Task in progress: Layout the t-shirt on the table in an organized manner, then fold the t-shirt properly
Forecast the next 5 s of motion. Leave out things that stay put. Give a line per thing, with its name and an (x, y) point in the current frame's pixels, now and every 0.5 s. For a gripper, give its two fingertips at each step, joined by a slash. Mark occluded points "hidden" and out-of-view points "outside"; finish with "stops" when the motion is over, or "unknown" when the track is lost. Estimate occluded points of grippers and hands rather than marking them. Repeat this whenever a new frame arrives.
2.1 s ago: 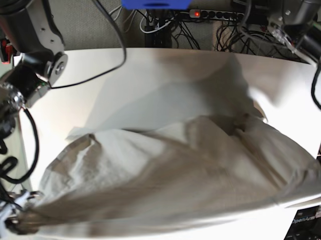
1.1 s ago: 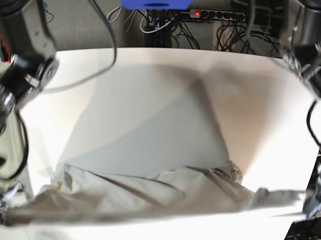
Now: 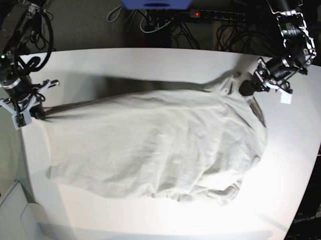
light grey t-shirt: (158, 143) (158, 137) (163, 127) (163, 127) (163, 127) (163, 127) (163, 128) (166, 132) (168, 135) (165, 136) (162, 132)
robot's left gripper: (244, 94)/(243, 94) (236, 78)/(232, 80) (273, 85)/(265, 89) (294, 122)/(288, 130) (278, 117)/(273, 125) (290, 134)/(282, 142) (243, 171)/(232, 174) (244, 136)/(242, 136) (242, 123)/(240, 123) (182, 110)/(180, 110) (163, 124)/(160, 124)
robot's right gripper: (43, 118)/(43, 118) (45, 117)/(32, 121) (98, 117)/(85, 124) (120, 94)/(110, 103) (100, 106)/(90, 114) (106, 105)/(95, 114) (115, 97)/(105, 107) (112, 95)/(102, 105) (117, 118)/(108, 124) (146, 144)/(137, 152) (124, 162)/(114, 171)

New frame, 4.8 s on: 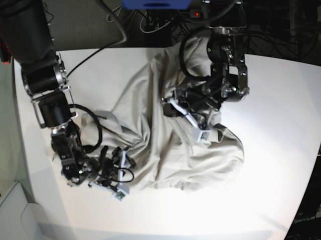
light grey t-shirt: (163, 131) (160, 133) (160, 133) (160, 133) (148, 139) (139, 142) (133, 144) (133, 144) (132, 144) (125, 143) (109, 144)
robot's left gripper: (168, 113)/(165, 113) (199, 163)/(196, 163) (218, 179)/(216, 180) (211, 153)/(209, 154) (193, 138)/(191, 139) (143, 109)/(140, 109) (124, 155)/(121, 154) (165, 179)/(162, 179) (198, 180)/(196, 180) (180, 185)/(177, 185) (157, 189)/(154, 189)
robot's right gripper: (134, 163)/(125, 171) (137, 136)/(129, 148) (157, 108)/(148, 120) (167, 92)/(158, 102) (143, 121)/(133, 128) (118, 158)/(108, 164) (103, 172)/(93, 181) (147, 131)/(138, 139) (151, 102)/(151, 102) (120, 95)/(120, 96) (82, 104)/(82, 104)

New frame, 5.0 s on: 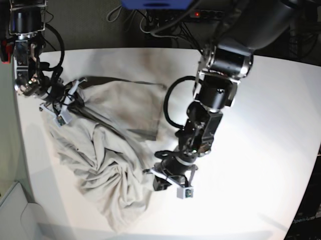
light grey t-shirt: (109, 144) (108, 144) (108, 143) (106, 139) (106, 134) (106, 133) (105, 133) (103, 135) (101, 138) (98, 139) (98, 139)
robot's left gripper: (157, 189)/(154, 189) (142, 179)/(140, 179) (147, 152)/(145, 152) (143, 136)/(141, 135) (136, 121)/(133, 120) (156, 171)/(153, 171) (167, 171)/(164, 171) (172, 159)/(169, 159) (167, 143)/(164, 143) (163, 169)/(160, 170) (154, 165)/(152, 164)
robot's right gripper: (82, 104)/(82, 104) (81, 103)/(81, 103) (75, 105)/(74, 105) (46, 127)/(45, 127) (41, 138)/(40, 138) (50, 127)/(49, 127) (56, 118)/(56, 118) (78, 99)/(78, 99) (62, 111)/(61, 111) (53, 116)/(52, 116) (53, 114)/(53, 114)

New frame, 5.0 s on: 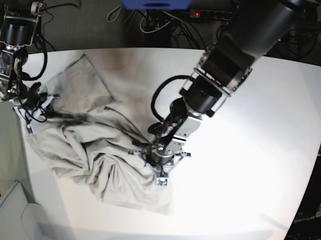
light grey t-shirt: (98, 139) (97, 139) (96, 136) (96, 135) (97, 135) (97, 135) (98, 135) (105, 132) (123, 124) (140, 119) (140, 119)
robot's left gripper: (154, 165)/(152, 164) (165, 159)/(162, 159) (157, 126)/(154, 126) (157, 166)/(153, 166) (173, 176)/(170, 176) (173, 166)/(170, 166) (174, 160)/(171, 160) (184, 143)/(183, 143) (231, 113)/(230, 113) (248, 101)/(248, 101) (234, 139)/(234, 139)
robot's right gripper: (53, 114)/(53, 114) (45, 124)/(45, 124) (32, 142)/(31, 142) (35, 139)/(35, 139) (47, 125)/(46, 125) (48, 123)/(48, 123) (51, 120)/(51, 120) (51, 120)/(51, 120) (55, 119)/(54, 119) (61, 118)/(60, 118) (62, 108)/(61, 108)

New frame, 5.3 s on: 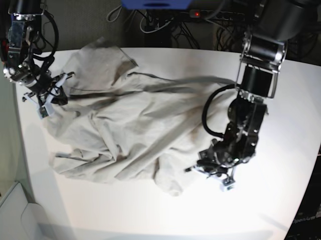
light grey t-shirt: (140, 119) (142, 121) (150, 127) (164, 126) (170, 125) (172, 124) (183, 121) stops
robot's left gripper: (203, 164)/(203, 164) (211, 156)/(211, 156) (249, 147)/(249, 147) (279, 138)/(279, 138) (282, 160)/(282, 160) (261, 131)/(261, 131) (281, 115)/(281, 115) (281, 115)/(281, 115) (287, 117)/(287, 117) (288, 120)/(288, 120) (287, 121)/(287, 121)
robot's right gripper: (67, 103)/(66, 104) (68, 92)/(68, 92) (64, 103)/(64, 104) (63, 106)/(62, 106) (64, 107)/(63, 107) (69, 141)/(68, 142) (104, 155)/(104, 155) (133, 163)/(133, 163) (134, 153)/(134, 153) (86, 169)/(85, 169) (102, 186)/(102, 187)

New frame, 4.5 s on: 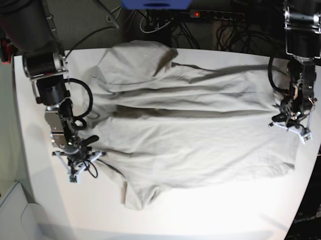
light grey t-shirt: (182, 121) (182, 121) (182, 121) (183, 118) (184, 113) (184, 107) (181, 106) (177, 106) (176, 106) (176, 106) (173, 109)
robot's left gripper: (289, 120)/(288, 121) (287, 120)/(287, 120) (268, 135)/(268, 135) (269, 133)/(269, 133) (269, 127)/(269, 127) (271, 109)/(270, 109) (271, 109)/(271, 109) (271, 108)/(271, 108) (267, 111)/(267, 111) (278, 111)/(278, 111) (280, 114)/(280, 114)
robot's right gripper: (90, 168)/(89, 168) (99, 186)/(99, 186) (116, 154)/(116, 154) (111, 125)/(111, 125) (107, 94)/(106, 94) (107, 131)/(106, 131) (122, 140)/(122, 140) (72, 163)/(71, 163) (81, 161)/(81, 161) (111, 133)/(111, 133) (103, 138)/(102, 138)

